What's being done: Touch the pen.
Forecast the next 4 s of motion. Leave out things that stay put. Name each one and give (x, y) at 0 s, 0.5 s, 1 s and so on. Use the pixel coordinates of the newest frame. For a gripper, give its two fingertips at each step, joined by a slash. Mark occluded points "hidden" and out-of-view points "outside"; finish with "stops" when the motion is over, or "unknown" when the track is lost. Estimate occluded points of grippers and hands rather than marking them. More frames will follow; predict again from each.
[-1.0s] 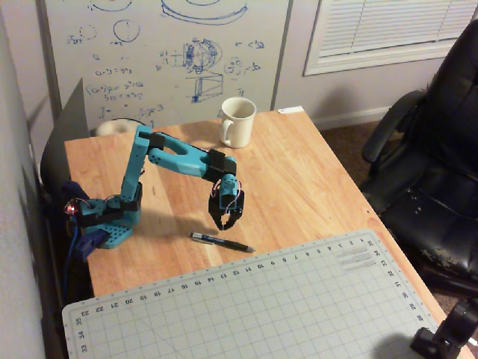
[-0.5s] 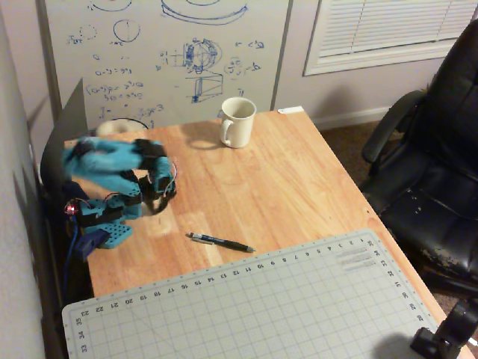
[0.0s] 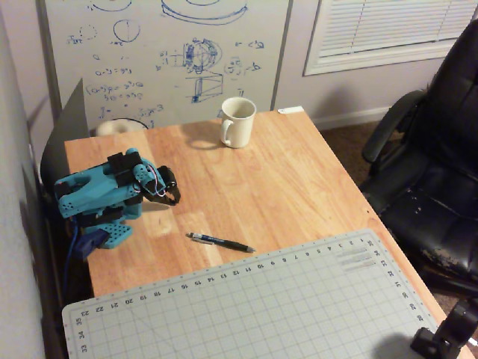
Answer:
black robot gripper: (175, 205)/(178, 203) (175, 205)/(178, 203) (179, 201)/(181, 198) (185, 188)/(188, 186) (218, 194)/(222, 191) (240, 224)/(245, 224) (239, 230)/(243, 230) (237, 236)/(241, 236) (235, 241)/(240, 241)

